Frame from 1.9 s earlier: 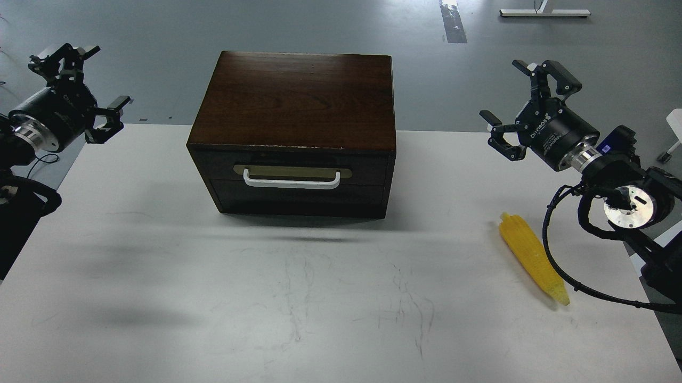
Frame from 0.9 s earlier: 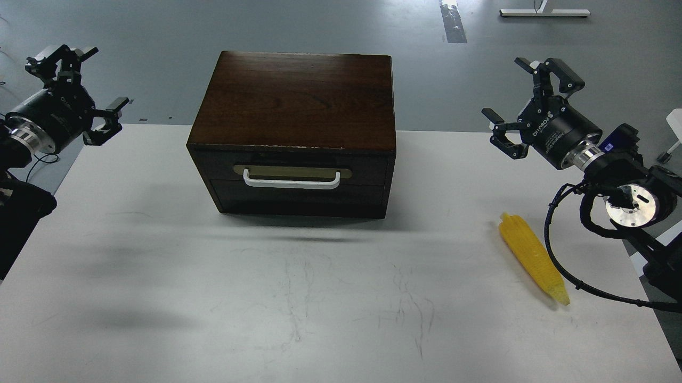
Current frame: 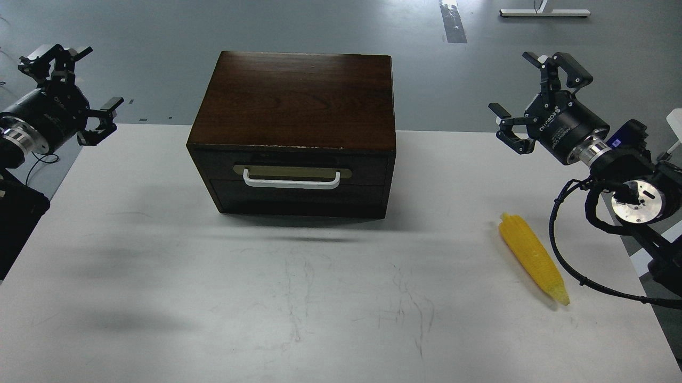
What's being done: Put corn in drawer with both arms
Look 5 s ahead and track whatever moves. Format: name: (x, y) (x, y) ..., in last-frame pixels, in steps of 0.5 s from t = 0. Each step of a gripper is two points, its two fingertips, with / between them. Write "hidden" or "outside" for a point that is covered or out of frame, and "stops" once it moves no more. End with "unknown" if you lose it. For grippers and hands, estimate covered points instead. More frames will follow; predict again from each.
robot's left gripper: (80, 41)/(113, 88) (91, 47)/(122, 94) outside outside (277, 44)/(246, 1) (318, 178)/(304, 120) (337, 206)/(334, 147) (332, 206)/(327, 152) (322, 178)/(307, 126) (316, 202)/(303, 153) (313, 213)/(302, 165)
robot's right gripper: (527, 51)/(494, 98) (529, 52)/(495, 99) (529, 55)/(496, 102) (533, 54)/(500, 101) (539, 52)/(505, 100) (540, 54)/(506, 101) (542, 54)/(508, 101) (545, 58)/(511, 104) stops

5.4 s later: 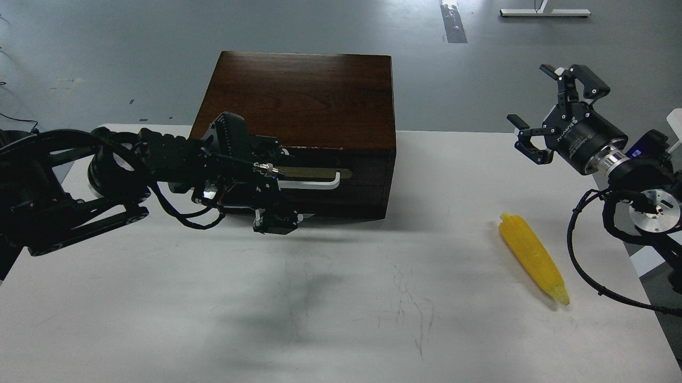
robot's left gripper: (309, 208)/(297, 161) (306, 212)/(293, 167) (302, 215)/(289, 171) (303, 215)/(290, 171) (307, 230)/(297, 185) (314, 237)/(307, 190) (314, 238)/(307, 192) (313, 234)/(307, 187) (319, 238)/(313, 191) (315, 229)/(308, 183) (306, 234)/(299, 189)

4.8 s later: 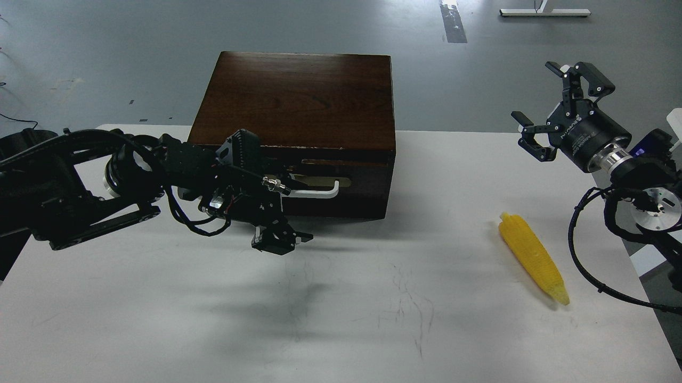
wooden drawer with white handle: (291, 179) (291, 181) (289, 187) (287, 192) (286, 196) (285, 201) stops
robot's left gripper: (307, 230)/(300, 185) (310, 243)/(305, 196) (307, 259)/(304, 211) (301, 266)/(299, 217) (298, 277)/(297, 227) (296, 298)/(297, 246) (294, 304)/(295, 251) (292, 306)/(293, 252) (293, 299)/(294, 246) (296, 291)/(295, 238) (298, 285)/(297, 232)

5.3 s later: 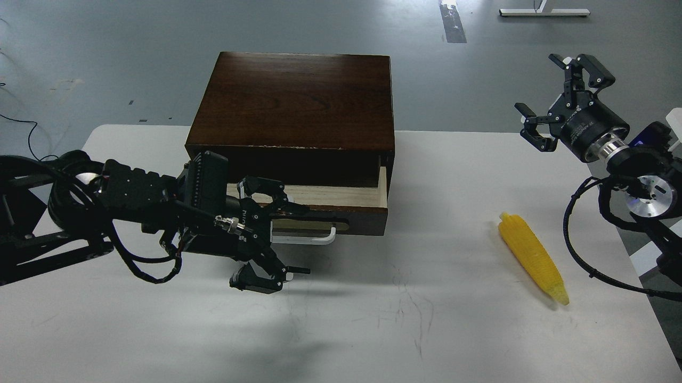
yellow corn cob: (533, 257) (533, 257) (533, 257) (533, 257) (533, 257) (533, 257) (531, 254) (517, 209) (472, 81) (348, 81) (316, 137)
robot's left gripper: (305, 271)/(304, 215) (304, 233)/(300, 170) outside outside outside/(107, 8) outside/(106, 7) outside/(106, 10) outside/(106, 15) outside/(105, 17) outside/(97, 16) outside/(96, 15)
robot's right gripper: (554, 54)/(520, 99) (552, 54)/(518, 99) (512, 57)/(501, 102) (515, 171)/(546, 159) (528, 245)/(559, 227) (525, 242)/(556, 225) (528, 250)/(532, 247) (515, 211)/(515, 211) (466, 56)/(466, 56) (345, 81)/(345, 81) (302, 143)/(302, 143)

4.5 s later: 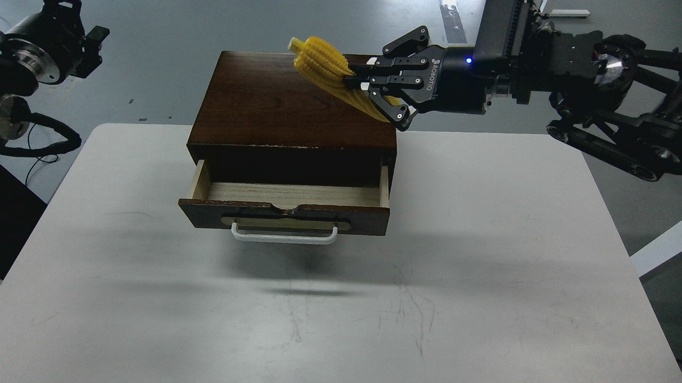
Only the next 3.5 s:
yellow corn cob: (345, 81) (315, 138) (299, 172) (302, 164) (287, 195) stops
robot's left gripper: outside/(97, 16) outside/(96, 15) outside/(88, 15) outside/(90, 16) outside/(91, 16) outside/(88, 9) outside/(106, 22) (117, 28)/(143, 76)
robot's right gripper: (344, 82)/(344, 82) (302, 145)/(302, 145) (300, 172)/(300, 170) (307, 186)/(311, 134) (307, 185)/(312, 131) outside outside/(513, 30) (537, 16)/(510, 69)

